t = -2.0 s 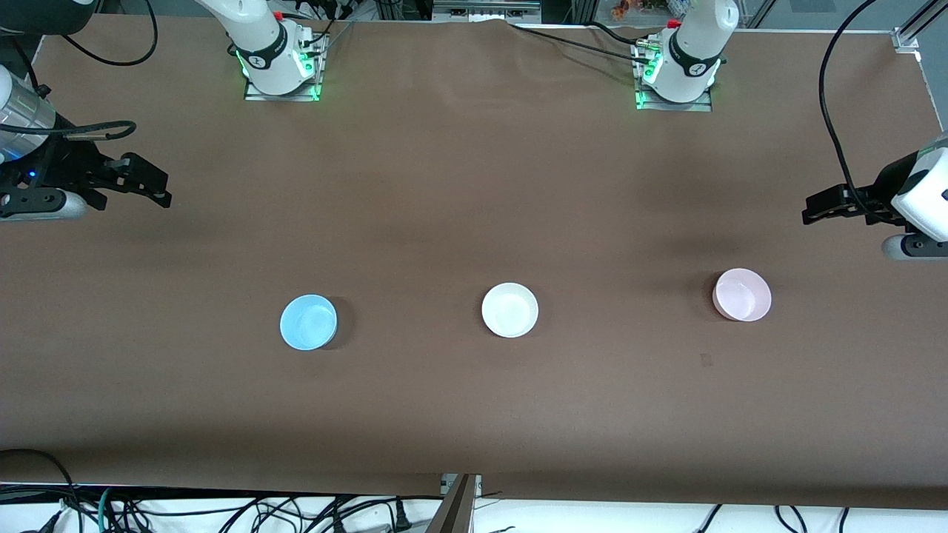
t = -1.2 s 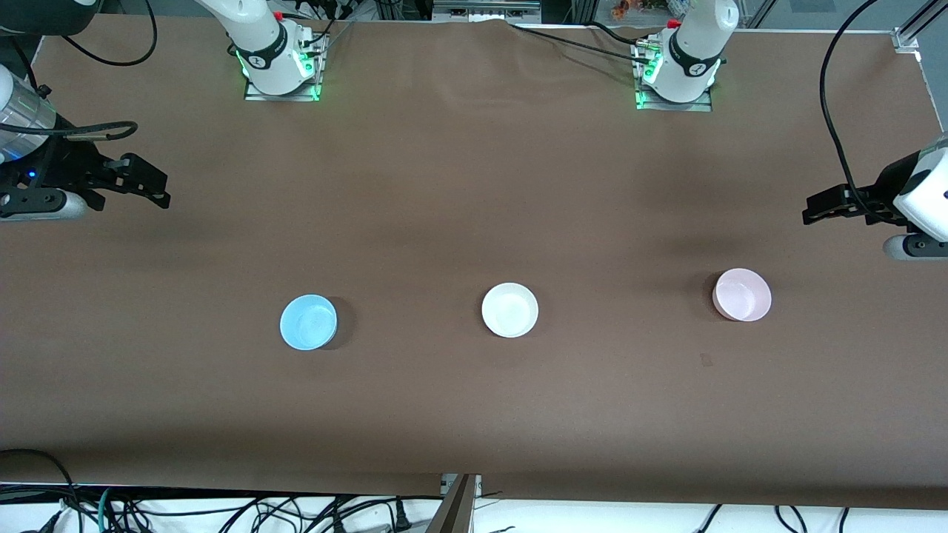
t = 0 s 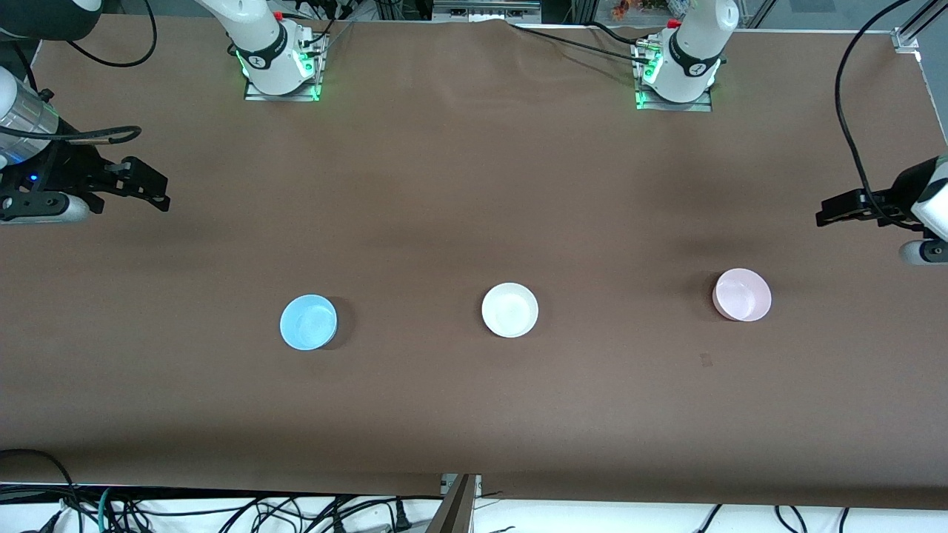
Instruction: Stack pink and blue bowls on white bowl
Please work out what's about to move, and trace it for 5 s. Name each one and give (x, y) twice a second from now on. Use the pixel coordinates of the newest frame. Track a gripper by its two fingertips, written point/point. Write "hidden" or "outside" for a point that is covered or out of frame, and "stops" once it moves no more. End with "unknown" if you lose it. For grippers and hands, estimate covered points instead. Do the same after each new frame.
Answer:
pink bowl: (742, 295) (742, 295) (742, 295) (742, 295) (741, 296) (733, 305) (693, 318) (596, 316) (524, 304) (507, 306) (509, 307)
robot's left gripper: (820, 220)/(876, 219) (816, 258)/(860, 257) (781, 287)/(816, 288) (761, 301)/(792, 300) (757, 302)/(777, 302) (762, 302)/(762, 302) (721, 318)/(721, 318) (618, 312)/(618, 312) (543, 298)/(544, 297) (530, 303)/(531, 303) (533, 304)/(534, 304)
robot's right gripper: (104, 208)/(164, 206) (105, 207)/(165, 206) (105, 207)/(165, 206) (105, 207)/(165, 206) (104, 207)/(164, 206) (104, 208)/(164, 206) (106, 210)/(166, 208) (153, 235)/(207, 231) (212, 297)/(257, 294) (245, 332)/(286, 327) (267, 330)/(291, 327)

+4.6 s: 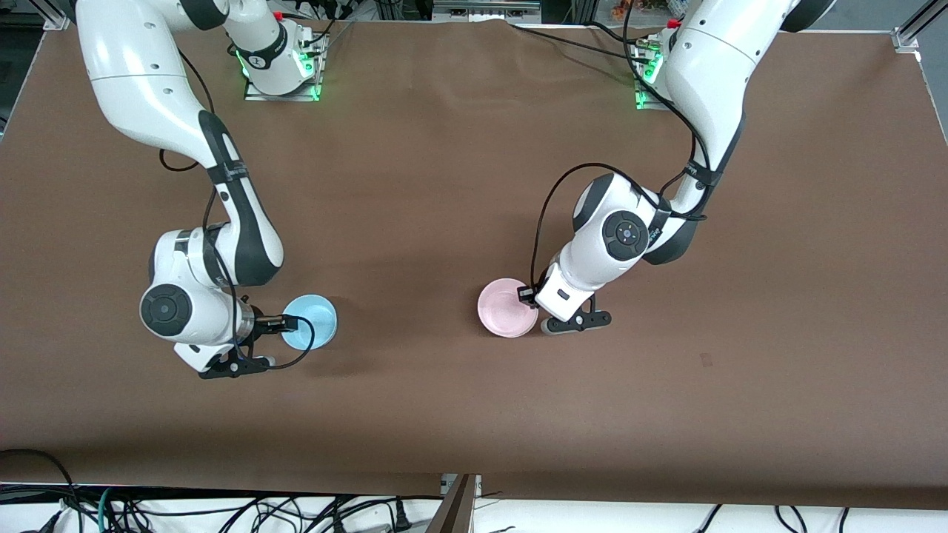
blue bowl: (308, 321) (308, 321) (315, 322) (332, 323) (375, 315) (420, 303) (486, 292) (511, 295) (512, 300) stops
robot's left gripper: (531, 304)/(532, 303) (533, 305)/(534, 305) (536, 306)/(536, 306) (536, 305)/(537, 305) (529, 309)/(544, 307) (590, 313)/(629, 301) (730, 258)/(778, 250) (805, 206)/(863, 198) (810, 206)/(869, 202) stops
robot's right gripper: (251, 331)/(289, 327) (271, 330)/(288, 328) (282, 328)/(283, 328) (304, 324)/(305, 324) (348, 313)/(349, 313) (384, 302)/(385, 302) (467, 281)/(467, 281) (486, 287)/(487, 287) (488, 289)/(489, 290) stops

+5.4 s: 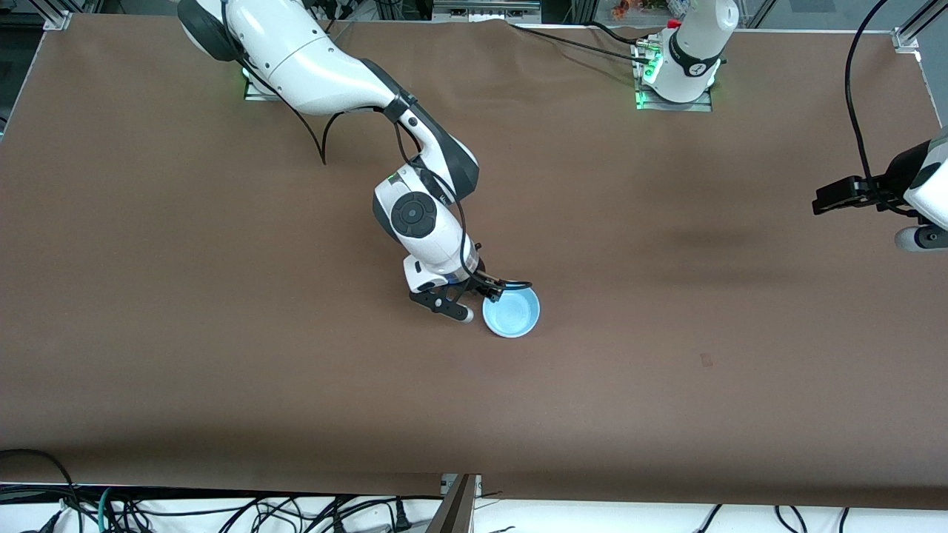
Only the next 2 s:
robot's right gripper: (477, 292)/(493, 299) (444, 296)/(481, 309) (292, 275)/(340, 287) (138, 151)/(195, 151) (117, 164)/(176, 156)

